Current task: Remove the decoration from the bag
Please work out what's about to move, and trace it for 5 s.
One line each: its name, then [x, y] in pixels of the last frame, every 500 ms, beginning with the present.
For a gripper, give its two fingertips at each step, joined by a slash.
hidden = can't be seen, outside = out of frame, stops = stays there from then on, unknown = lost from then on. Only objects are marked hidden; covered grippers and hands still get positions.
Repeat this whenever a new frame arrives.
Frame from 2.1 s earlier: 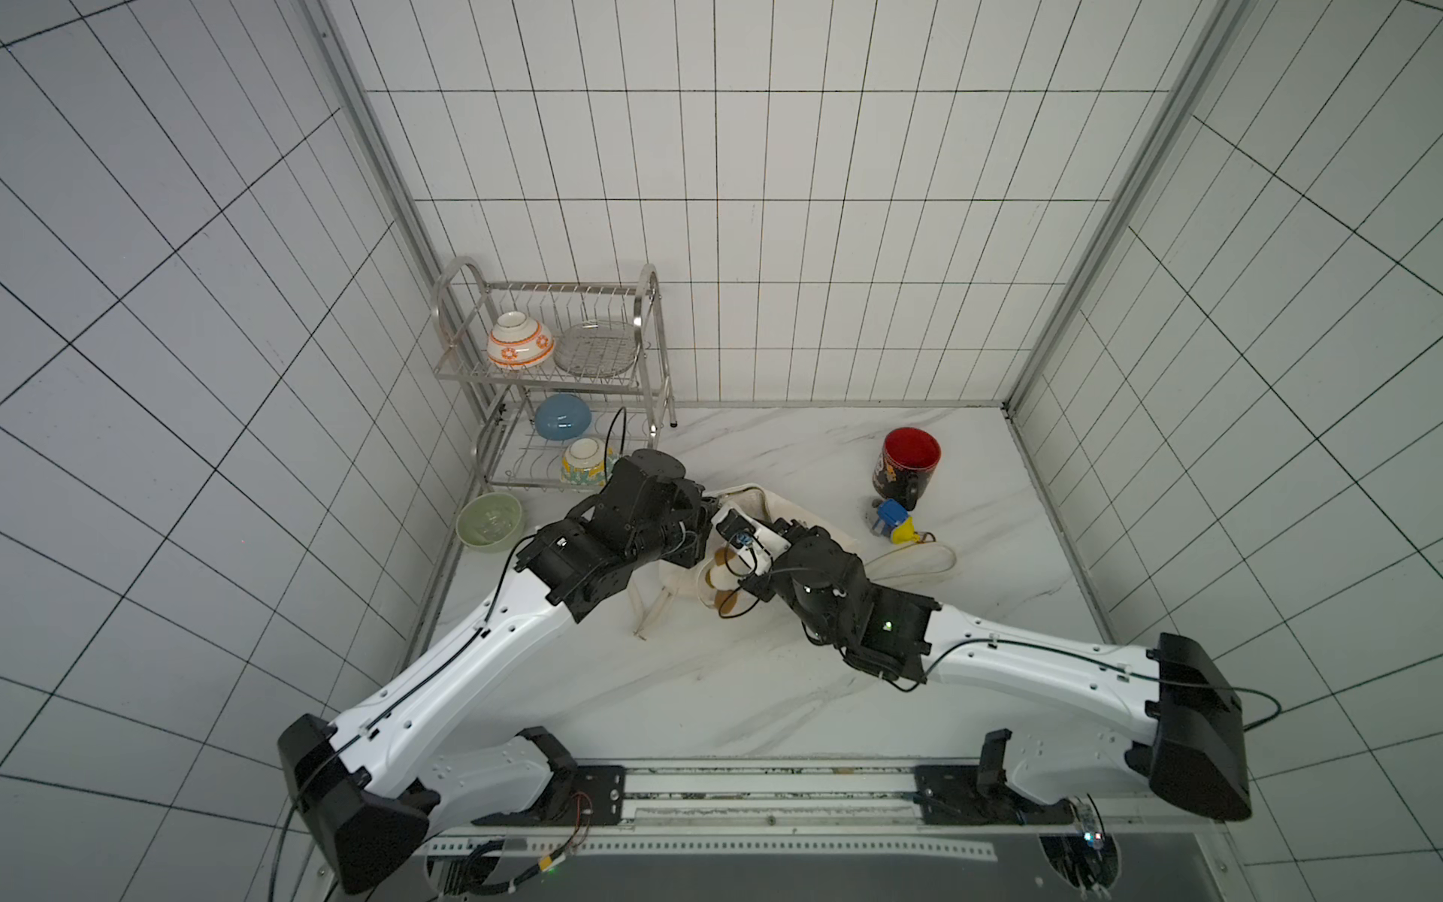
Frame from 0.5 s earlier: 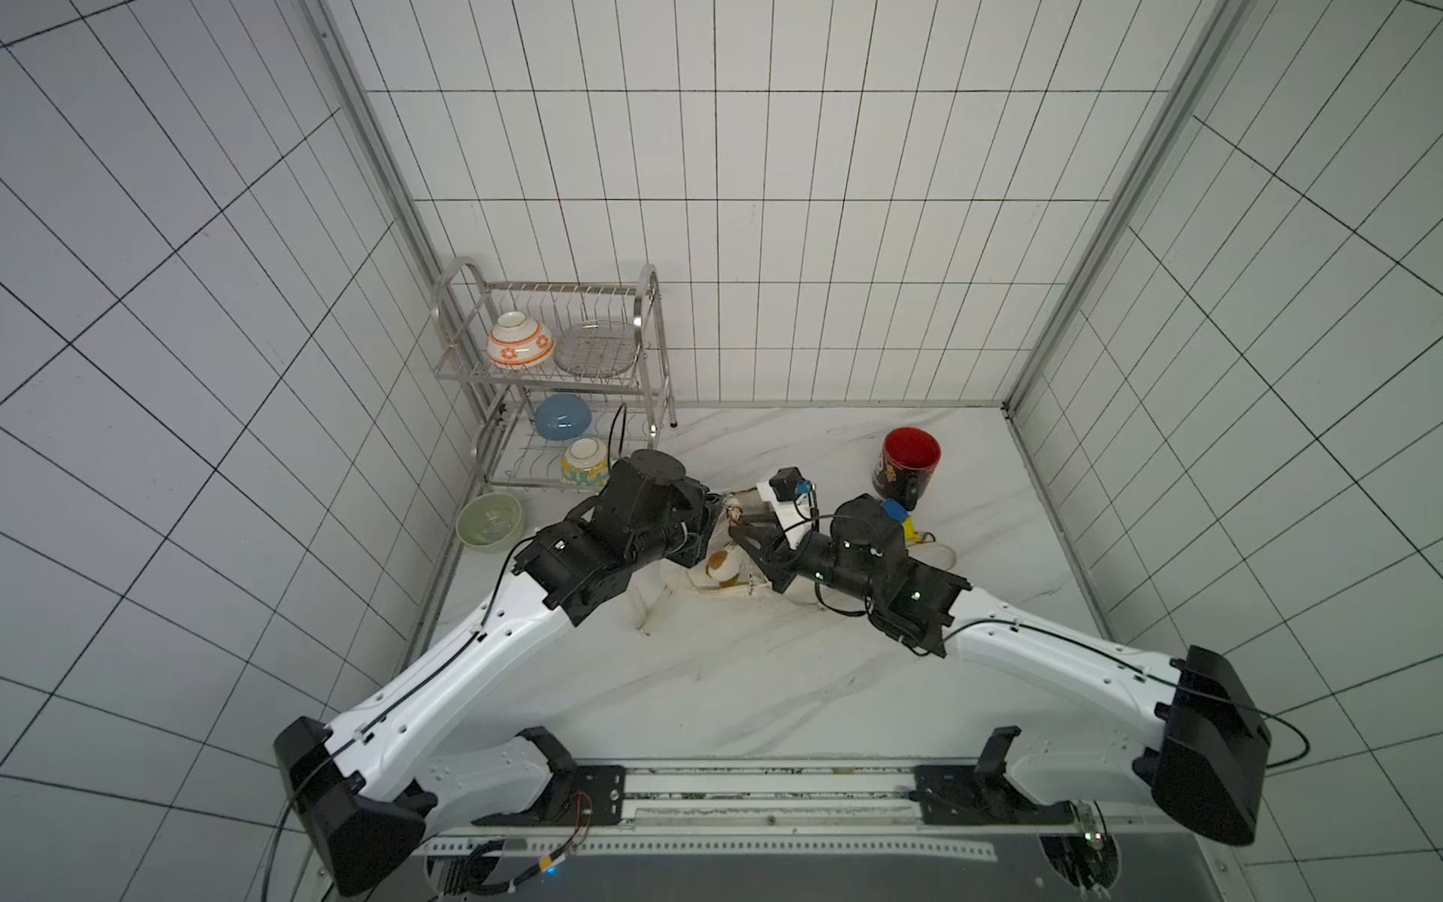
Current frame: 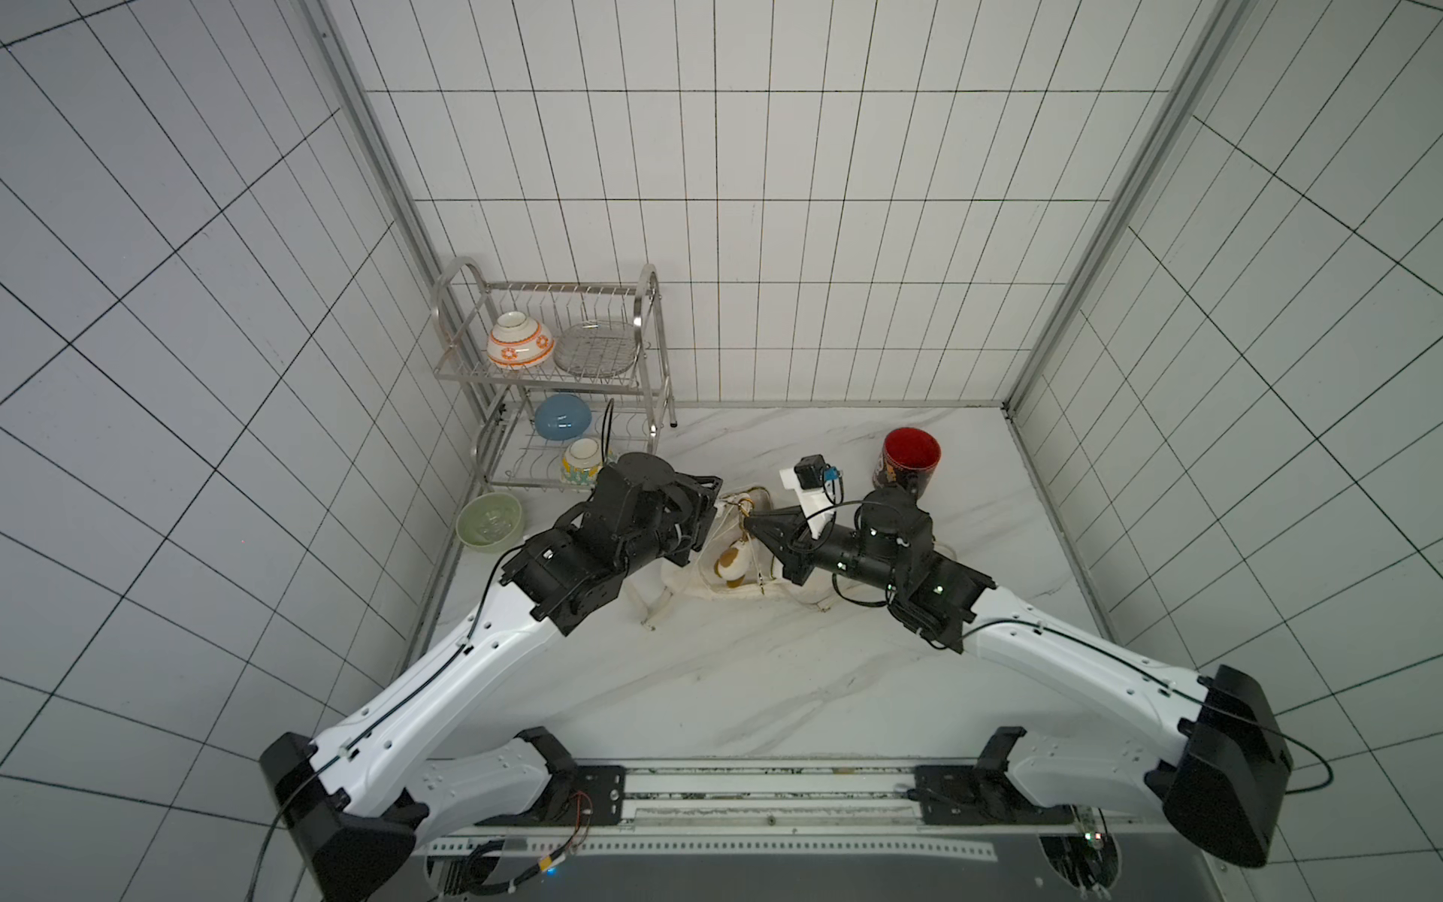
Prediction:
cream fabric bag: [751, 552] [753, 559] [756, 563] [761, 570] [764, 574] stops
brown and white plush charm: [735, 559] [749, 561] [754, 569] [761, 580] [764, 585] [762, 586] [766, 594] stops
robot's left gripper: [712, 506]/[718, 481] [688, 505]/[717, 503] [719, 521]/[739, 558] [733, 502]/[749, 538] [749, 528]/[750, 531] [741, 550]/[742, 553] [744, 554]/[745, 557] [745, 555]/[746, 558] stops
robot's right gripper: [746, 520]/[748, 518] [756, 526]/[757, 524] [760, 534]/[761, 533] [762, 548]/[762, 546] [768, 549]/[768, 547] [781, 543]/[788, 527] [768, 573]/[779, 546] [758, 572]/[768, 547] [757, 573]/[766, 555] [763, 565]/[768, 555] [767, 563]/[771, 555]

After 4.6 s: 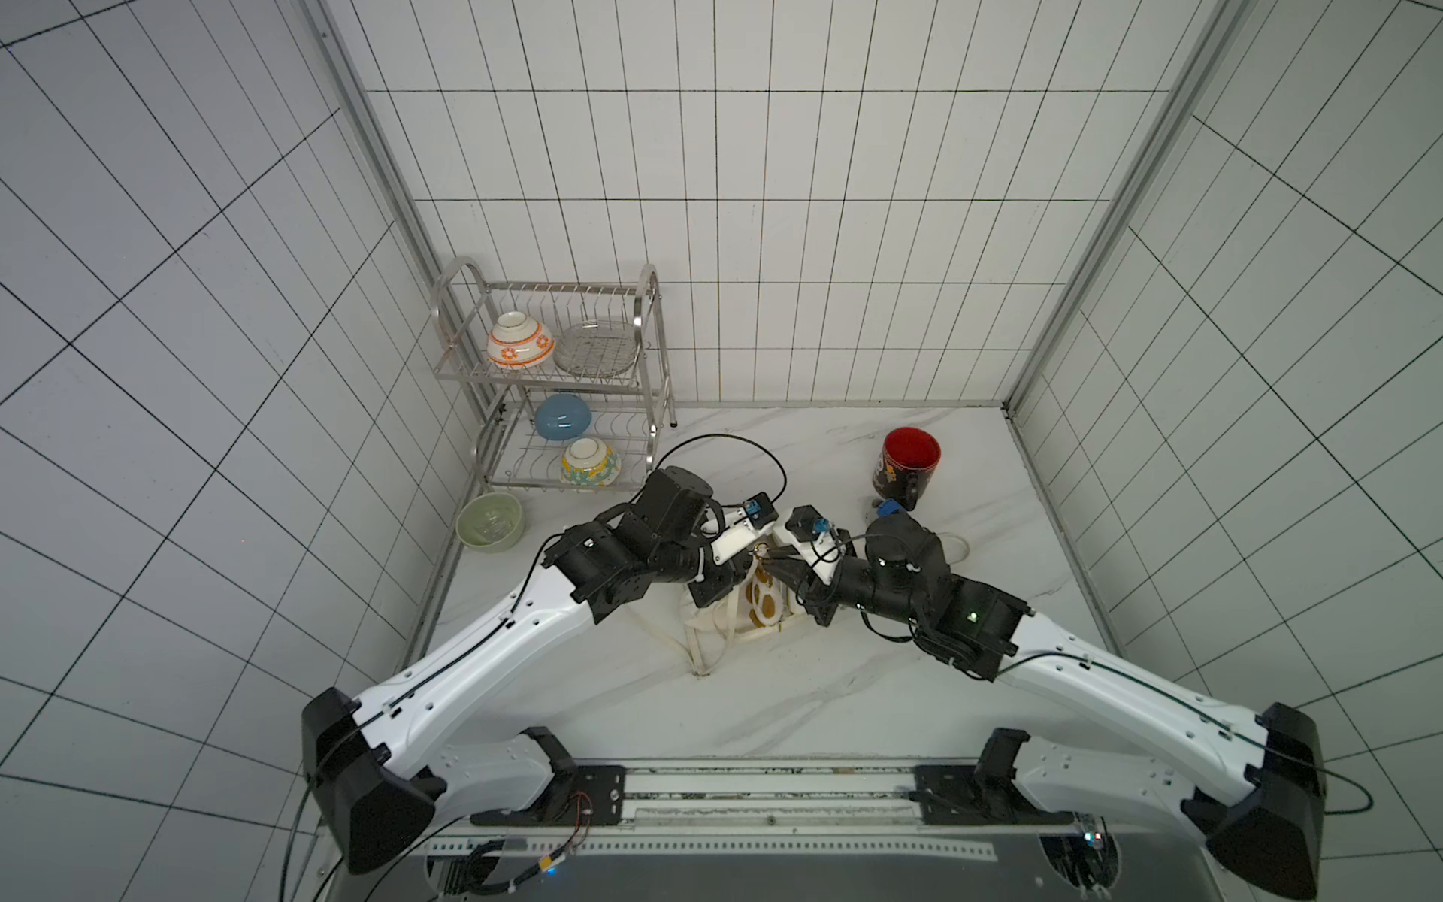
brown and white plush charm: [767, 598] [768, 600] [770, 602] [771, 604] [776, 607] [782, 610] [794, 618] [813, 628] [815, 633] [809, 640] [802, 644]
robot's left gripper: [750, 559]/[752, 562] [751, 566]/[752, 568] [750, 571]/[751, 573] [754, 575]/[755, 578] [755, 577]/[756, 579] [758, 574]/[760, 578] [757, 569]/[766, 589] [776, 576]/[777, 578] [771, 566]/[773, 569] [780, 574]/[781, 577] [784, 584]/[785, 587]
robot's right gripper: [764, 564]/[769, 555] [767, 564]/[770, 557] [768, 566]/[770, 560] [766, 572]/[772, 560] [769, 564]/[773, 557] [780, 567]/[783, 561] [802, 581]/[803, 575] [817, 585]/[819, 579] [814, 593]/[816, 588] [813, 607]/[814, 602] [803, 606]/[804, 602]

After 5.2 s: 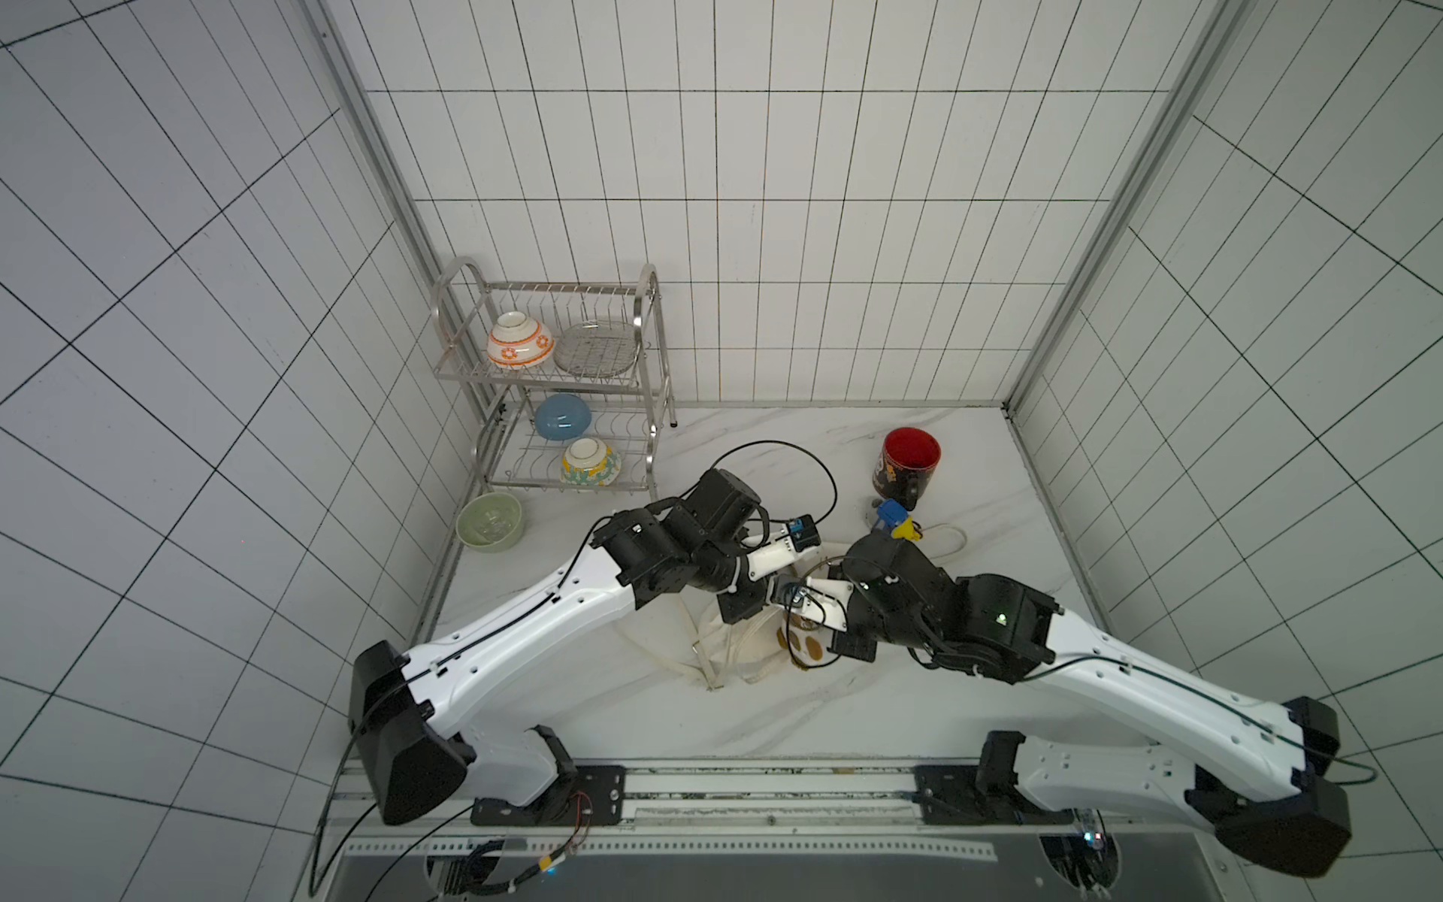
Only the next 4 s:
brown and white plush charm: [805, 643] [805, 654] [807, 652] [814, 655] [821, 659] [837, 663] [865, 667] [882, 670] [882, 670]
robot's left gripper: [783, 590]/[784, 593] [790, 598]/[791, 601] [769, 573]/[771, 575] [788, 587]/[789, 590] [810, 609]/[811, 612] [813, 609]/[814, 611] [807, 595]/[808, 598] [719, 562]/[721, 564] [686, 594]/[707, 602]
robot's right gripper: [803, 605]/[804, 601] [796, 626]/[796, 621] [806, 632]/[807, 627] [821, 628]/[824, 619] [821, 633]/[824, 625] [821, 619]/[826, 608] [818, 607]/[825, 596] [865, 575]/[895, 560] [883, 559]/[925, 553]

